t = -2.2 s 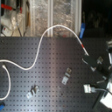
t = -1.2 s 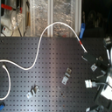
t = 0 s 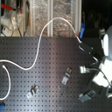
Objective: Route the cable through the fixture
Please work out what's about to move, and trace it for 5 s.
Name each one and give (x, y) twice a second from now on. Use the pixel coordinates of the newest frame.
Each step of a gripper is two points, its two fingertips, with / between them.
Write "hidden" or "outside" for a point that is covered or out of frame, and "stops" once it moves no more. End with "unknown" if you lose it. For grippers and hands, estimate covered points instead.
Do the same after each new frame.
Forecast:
robot's right gripper: (96, 62)/(96, 61) (92, 60)/(93, 59) (94, 56)/(94, 55) (94, 56)/(94, 55) (92, 57)/(93, 56) (94, 59)/(95, 58) (94, 59)/(94, 58) (93, 59)/(93, 57) (93, 59)/(93, 58) (94, 67)/(94, 66) (94, 68)/(93, 67)

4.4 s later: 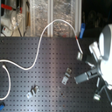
robot's right gripper: (94, 65)/(93, 64) (94, 68)/(93, 67) (92, 66)/(91, 65) (92, 66)/(92, 65) (92, 65)/(92, 64) (91, 64)/(91, 63) (88, 63)/(88, 63) (88, 65)/(87, 65) (90, 63)/(89, 62) (91, 62)/(90, 61) (91, 65)/(91, 64)

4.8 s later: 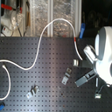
white cable with red marker: (42, 51) (42, 52) (43, 53) (43, 54) (44, 56) (44, 56) (45, 55) (45, 54) (45, 54) (44, 53) (43, 51)
robot's right gripper: (92, 64)/(91, 63) (91, 67)/(91, 66) (92, 70)/(91, 69) (93, 76)/(93, 74) (97, 82)/(97, 80) (100, 79)/(100, 77) (108, 70)/(108, 69) (108, 67)/(108, 66) (109, 67)/(109, 66) (104, 66)/(104, 65) (98, 64)/(99, 63)

